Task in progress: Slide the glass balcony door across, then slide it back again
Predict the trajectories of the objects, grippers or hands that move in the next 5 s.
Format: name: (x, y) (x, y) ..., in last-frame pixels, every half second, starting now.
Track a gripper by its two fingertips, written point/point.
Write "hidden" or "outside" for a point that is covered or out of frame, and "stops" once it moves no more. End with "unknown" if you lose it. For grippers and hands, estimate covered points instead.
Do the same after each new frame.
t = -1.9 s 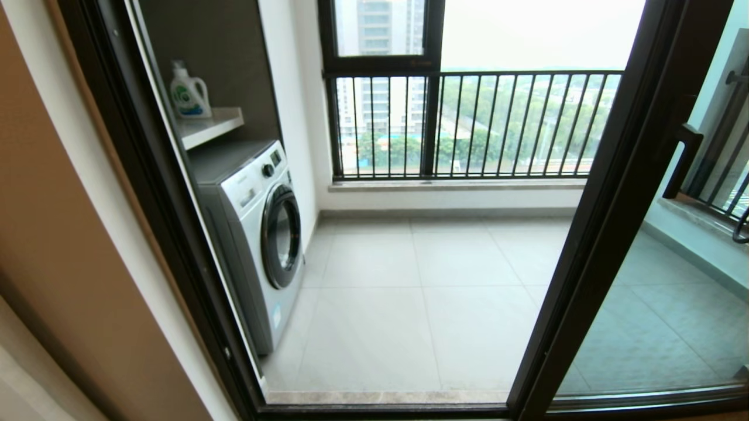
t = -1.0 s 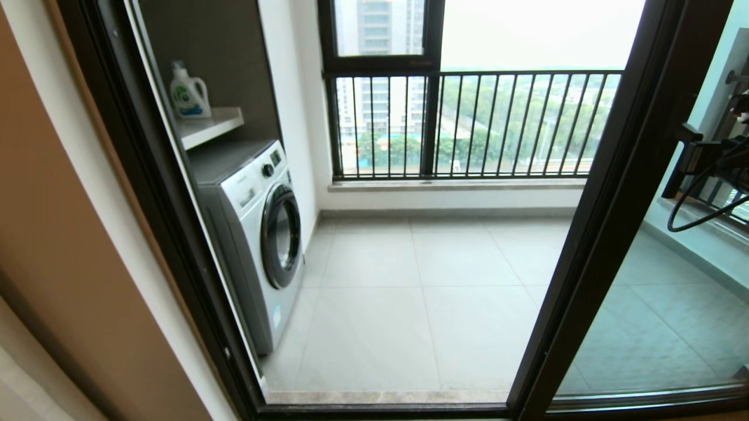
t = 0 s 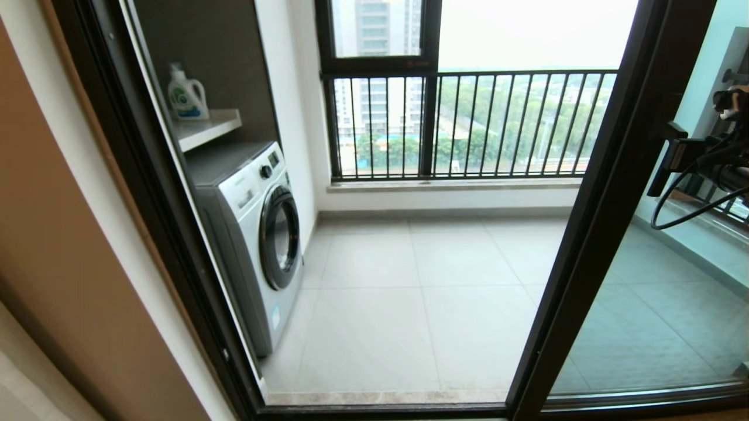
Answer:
sliding glass door: (664, 237) (658, 236) (641, 232) (623, 225) (606, 220) (594, 215) (583, 213) (572, 210) (562, 208) (558, 207) (555, 206)
right gripper: (666, 153)/(672, 141) (645, 152)/(651, 140) (604, 153)/(610, 143) (552, 154)/(558, 144) (509, 156)/(515, 145) (479, 157)/(485, 146) (453, 159)/(459, 147) (427, 161)/(433, 147) (407, 164)/(415, 149) (435, 179)/(444, 164) (507, 182)/(519, 165)

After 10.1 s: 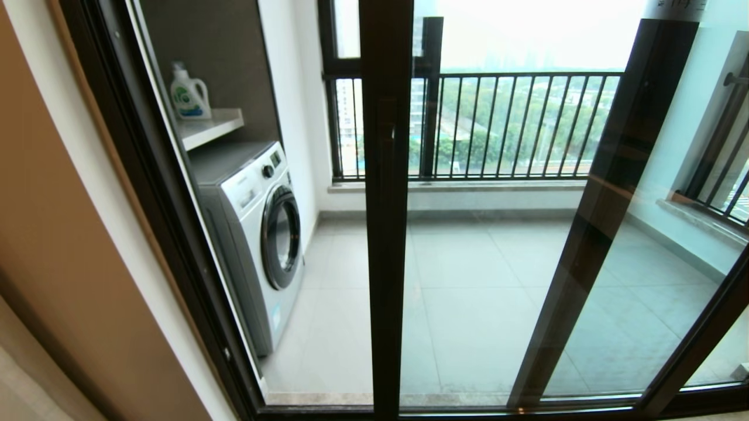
sliding glass door: (555, 206) (555, 206) (555, 206) (555, 206) (555, 206) (555, 206) (553, 206) (548, 205) (535, 204) (517, 201) (502, 199)
left gripper: outside (0, 131)/(63, 144) (116, 135)/(176, 145) (241, 139)/(296, 146) (365, 143)/(417, 147) (373, 149)/(419, 152) (375, 153)/(405, 155) (371, 155)/(389, 156) (350, 158)/(366, 159) (317, 160)/(333, 162) (288, 157)/(304, 158)

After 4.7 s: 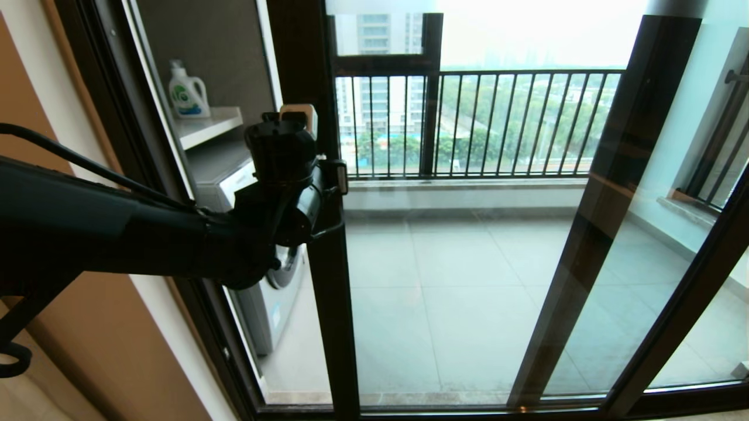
sliding glass door: (508, 200) (496, 198) (486, 197) (474, 196) (458, 194) (444, 193) (435, 192) (424, 192) (412, 192) (405, 192) (404, 192)
left gripper: (300, 159)/(316, 160) (278, 156)/(294, 157) (258, 156)/(274, 156) (236, 157)/(253, 157) (209, 164)/(225, 164) (188, 165)/(204, 165) (173, 163)/(189, 163) (158, 161)/(174, 161) (142, 159)/(158, 159) (132, 159)/(148, 159) (130, 160)/(147, 160)

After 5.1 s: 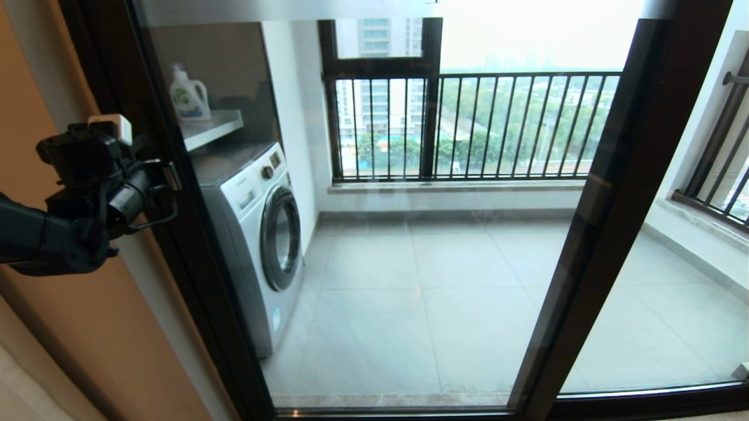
left gripper: (130, 160)/(146, 160) (129, 160)/(146, 160) (124, 156)/(158, 156) (120, 152)/(170, 152) (82, 152)/(140, 150) (60, 170)/(120, 168) (77, 174)/(127, 174) (95, 176)/(138, 178) (106, 181)/(148, 185) (124, 172)/(164, 175) (128, 162)/(170, 165)

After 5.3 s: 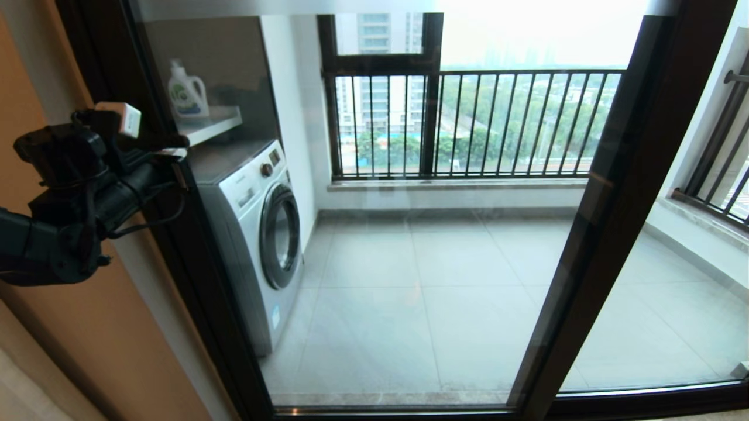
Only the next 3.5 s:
left gripper: (132, 151)/(179, 153) (114, 154)/(170, 156) (41, 203)/(125, 200) outside outside outside outside outside

